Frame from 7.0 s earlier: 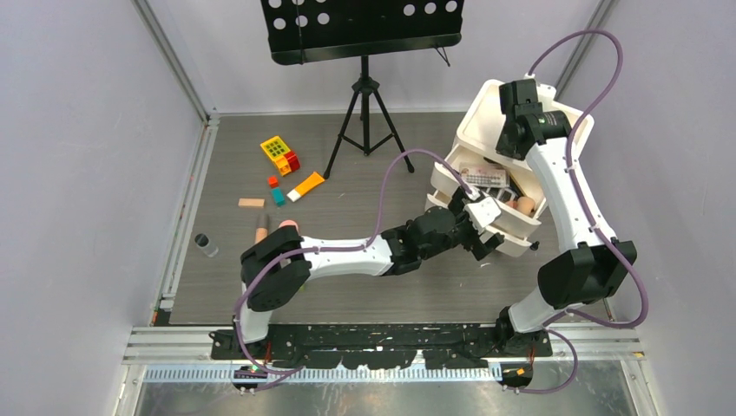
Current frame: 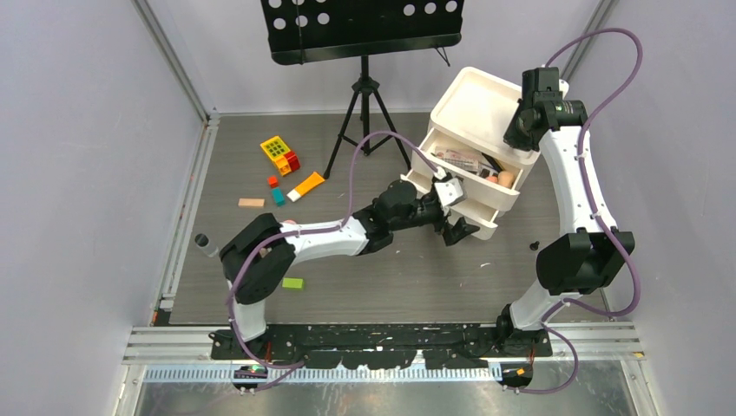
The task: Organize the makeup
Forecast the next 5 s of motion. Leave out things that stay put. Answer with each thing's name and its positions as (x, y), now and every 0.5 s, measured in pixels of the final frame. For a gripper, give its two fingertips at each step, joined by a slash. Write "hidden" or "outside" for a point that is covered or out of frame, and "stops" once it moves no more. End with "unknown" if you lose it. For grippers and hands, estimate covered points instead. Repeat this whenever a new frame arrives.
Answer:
robot's left gripper: (465, 193)/(479, 227) (465, 171)/(481, 202) (474, 158)/(491, 188) (468, 161)/(485, 192) (406, 138)/(439, 162) (295, 214)/(331, 216) (267, 250)/(303, 244) (264, 244)/(297, 233) (271, 230)/(302, 220) (273, 231)/(300, 220) (280, 232)/(297, 225)
robot's right gripper: (512, 146)/(514, 146) (512, 146)/(514, 146) (512, 146)/(513, 146) (512, 145)/(513, 146) (500, 142)/(502, 143) (414, 183)/(417, 183) (400, 228)/(411, 227) (410, 224)/(429, 221) (429, 216)/(450, 214) stops

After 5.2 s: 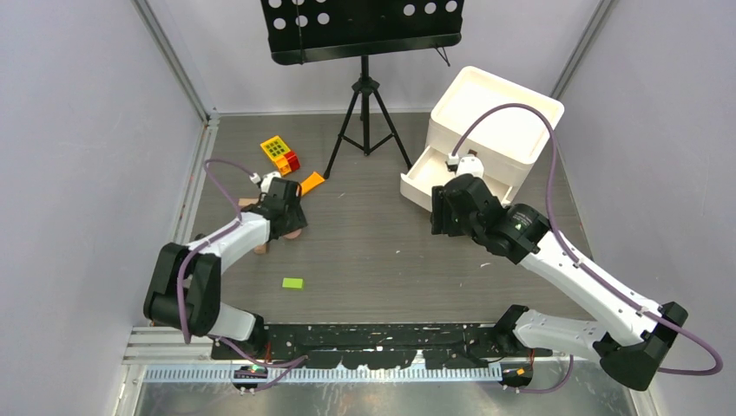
round pink makeup puff: (291, 230) hidden hidden hidden (436, 185) stops
robot's left gripper: (281, 229)/(299, 223) (354, 154)/(374, 154) (421, 160)/(439, 167) (433, 167)/(451, 178) (429, 166)/(454, 181) (384, 147)/(415, 163) (288, 195)/(321, 198) (284, 197)/(315, 200) (295, 171)/(323, 180) (291, 181)/(317, 188) (288, 189)/(316, 190)
robot's right gripper: (433, 218)/(454, 216) (455, 212)/(477, 212) (495, 208)/(517, 212) (500, 212)/(522, 217) (500, 216)/(521, 220) (489, 216)/(511, 220) (472, 216)/(493, 218) (459, 219)/(480, 219) (453, 224)/(474, 222) (450, 225)/(471, 222) (447, 226)/(467, 223)

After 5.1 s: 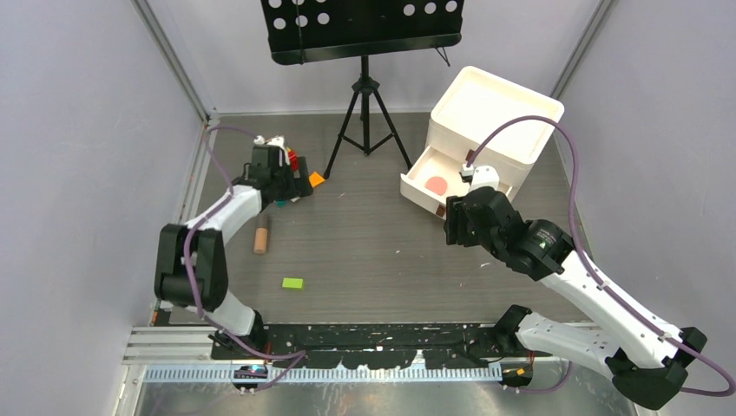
white plastic drawer organizer: (483, 153) (483, 153) (483, 153) (483, 153) (483, 153) (483, 153) (485, 149) (491, 141) stops
round pink makeup puff: (436, 185) (436, 185) (436, 185) (436, 185) (436, 185) (436, 185) (439, 179) (451, 164) hidden hidden hidden
robot's left gripper: (283, 194)/(311, 189) (249, 228)/(277, 209) (245, 229)/(274, 212) (335, 212)/(367, 217) (403, 211)/(430, 227) (424, 207)/(451, 224) (437, 209)/(461, 229) (455, 183)/(480, 205) (461, 179)/(486, 200) (465, 172)/(490, 194) (440, 190)/(465, 211)
robot's right gripper: (446, 226)/(467, 223) (442, 229)/(463, 226) (440, 220)/(461, 218) (464, 131)/(485, 136) (488, 127)/(502, 131) (484, 133)/(496, 136) (483, 134)/(495, 138) (483, 136)/(494, 140) stops

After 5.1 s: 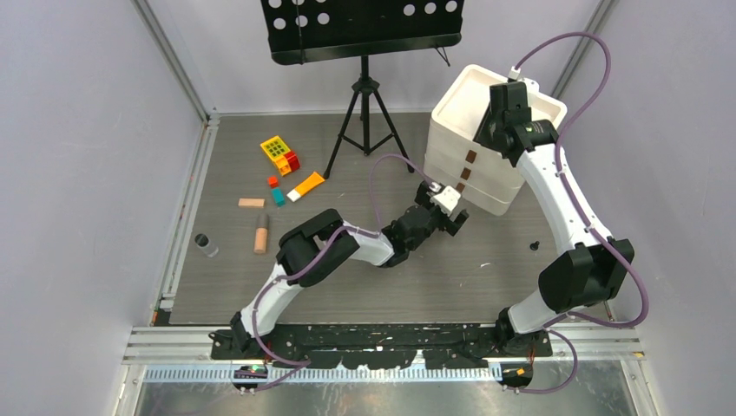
robot's left gripper: (440, 188)/(465, 208) (453, 176)/(473, 189) (454, 182)/(472, 194) (457, 188)/(472, 198) (457, 192)/(466, 197) (456, 192)/(466, 197) (455, 187)/(465, 193) (458, 186)/(463, 189) (458, 188)/(459, 189) (458, 186)/(467, 192) (458, 189)/(466, 193)

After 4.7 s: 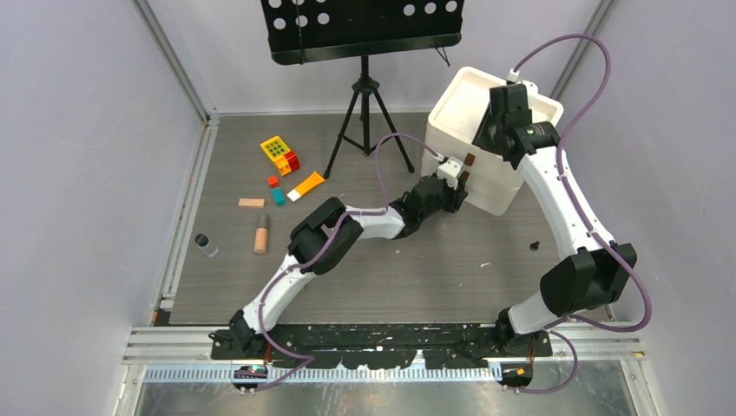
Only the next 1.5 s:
white plastic drawer organizer: (490, 141) (490, 141) (486, 147) (482, 155)
robot's left gripper: (458, 187)/(467, 192) (461, 192)/(463, 193) (456, 197)/(457, 197) (441, 216)/(441, 216)

